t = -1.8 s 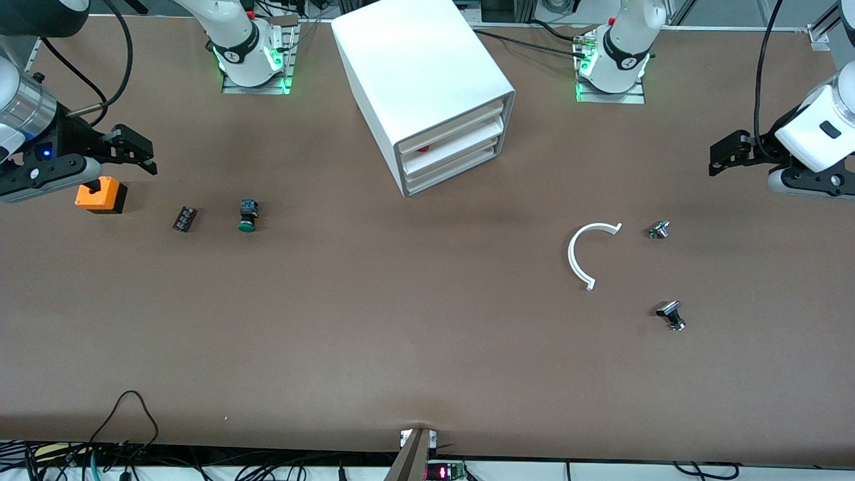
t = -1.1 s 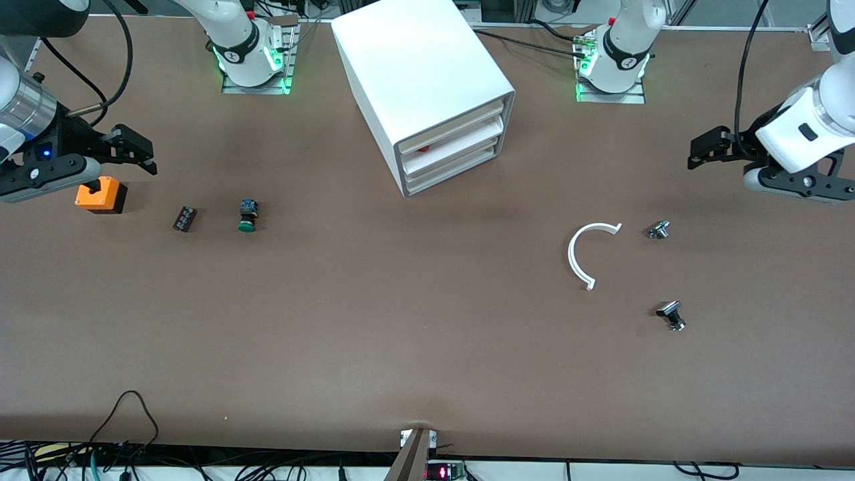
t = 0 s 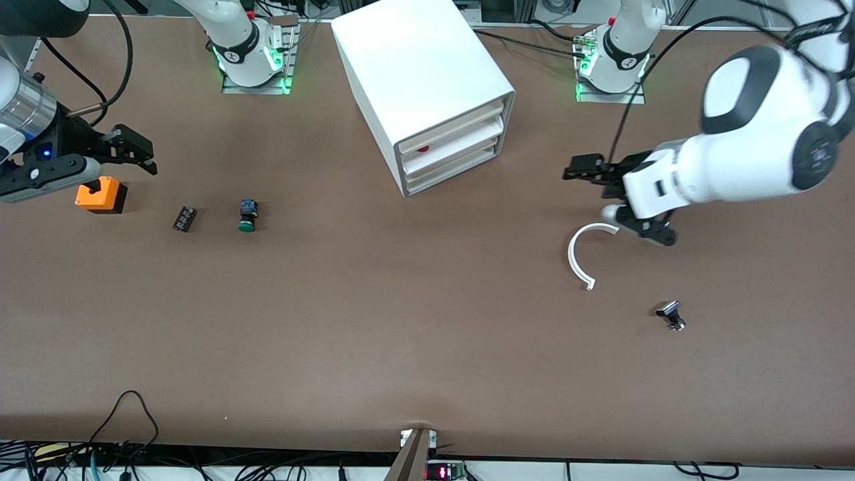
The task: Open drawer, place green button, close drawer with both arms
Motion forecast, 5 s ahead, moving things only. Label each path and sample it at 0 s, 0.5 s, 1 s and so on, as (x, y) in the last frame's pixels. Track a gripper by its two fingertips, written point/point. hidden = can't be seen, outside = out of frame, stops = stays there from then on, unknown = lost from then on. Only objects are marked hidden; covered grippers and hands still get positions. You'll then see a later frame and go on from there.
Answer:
robot's left gripper: (564, 175)/(600, 193) (506, 175)/(535, 197) (478, 172)/(500, 197) (456, 167)/(473, 193) (453, 167)/(464, 194) (452, 170)/(462, 198) (446, 163)/(455, 190) (439, 159)/(448, 186) (435, 160)/(442, 179) (436, 164)/(439, 173) (439, 169)/(441, 174)
robot's right gripper: (101, 186)/(153, 171) (101, 186)/(153, 171) (101, 186)/(153, 171) (101, 186)/(153, 171) (99, 187)/(151, 172) (105, 196)/(156, 181) (138, 213)/(183, 196) (169, 225)/(210, 211) (208, 230)/(244, 221) (219, 222)/(254, 215) (232, 219)/(263, 214)

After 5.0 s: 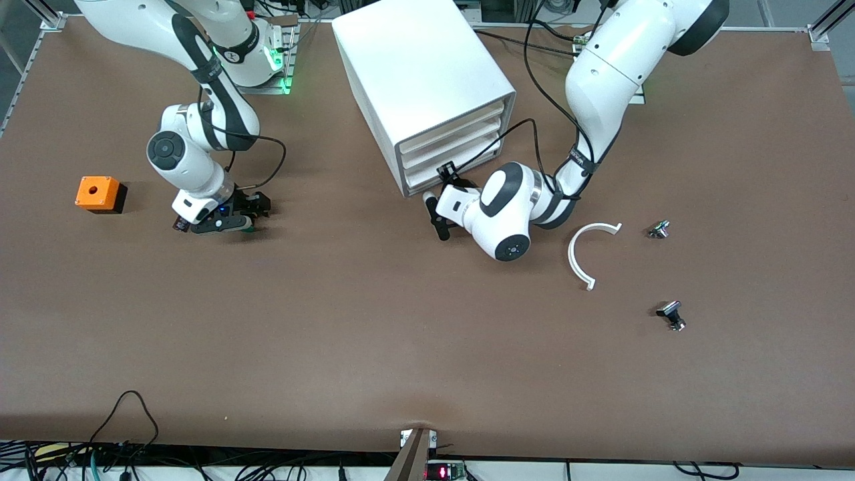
green push button: (248, 215) (248, 215) (242, 219) (247, 221) (270, 216) (279, 215) (286, 214) (309, 210) (359, 200) (419, 187) (457, 180)
white drawer: (452, 164) (454, 167) (457, 171) (460, 175) (463, 179) stops
robot's left gripper: (439, 169)/(441, 174) (451, 185)/(452, 188) (453, 192)/(454, 196) (457, 202)/(458, 206) (462, 212)/(464, 216) (467, 219)/(468, 222) (467, 218)/(472, 232) (468, 216)/(479, 245) (486, 224)/(499, 253) (533, 224)/(550, 255) (589, 201)/(613, 235)
robot's right gripper: (232, 219)/(263, 214) (245, 219)/(259, 217) (236, 221)/(251, 219) (241, 220)/(257, 219) (271, 215)/(287, 215) (276, 214)/(292, 215) (284, 212)/(301, 213) (304, 208)/(320, 210) (354, 195)/(369, 200) (416, 185)/(431, 190) (450, 179)/(465, 185)

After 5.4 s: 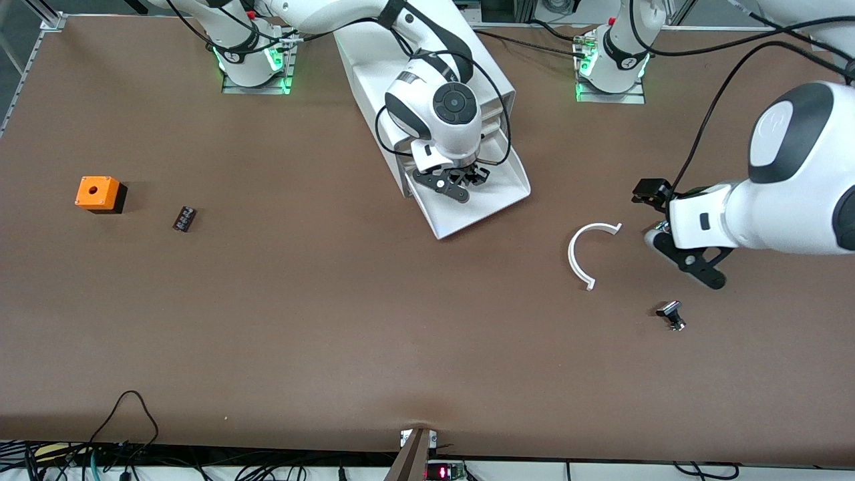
white drawer: (466, 184) (466, 184) (466, 184) (466, 184) (466, 184) (466, 184) (461, 177) (454, 167) stops
robot's left gripper: (637, 198)/(676, 225) (653, 215)/(701, 228) (584, 235)/(629, 233) (522, 242)/(560, 230) (488, 245)/(521, 228) (473, 239)/(503, 223) (458, 222)/(489, 206) (440, 201)/(470, 186) (430, 189)/(460, 175) (463, 236)/(493, 216) (526, 266)/(556, 242)
robot's right gripper: (452, 175)/(467, 182) (443, 174)/(473, 188) (397, 203)/(433, 221) (287, 228)/(330, 238) (195, 224)/(241, 221) (141, 183)/(189, 170) (126, 178)/(173, 164) (118, 180)/(167, 166) (111, 185)/(161, 172) stops

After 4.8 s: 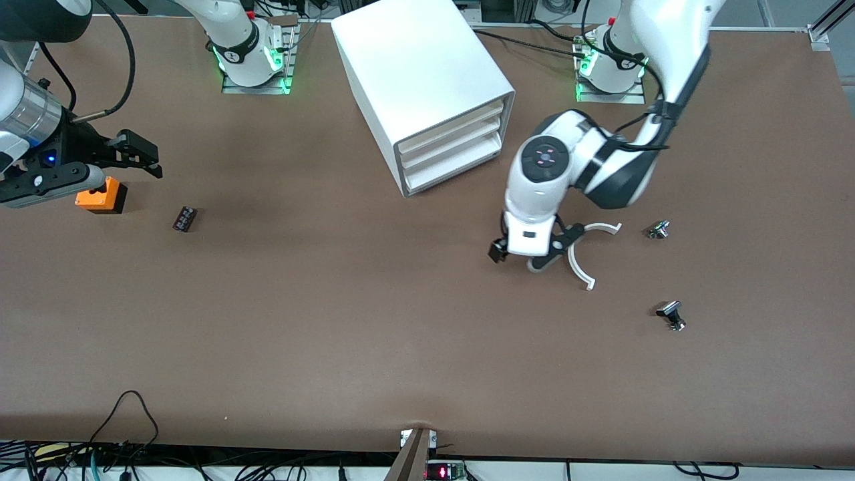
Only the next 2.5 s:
robot's left gripper: (501, 257)/(531, 233) (565, 274)/(598, 251) (617, 273)/(654, 252) (678, 236)/(725, 224) (697, 191)/(751, 191) (706, 182)/(761, 187)

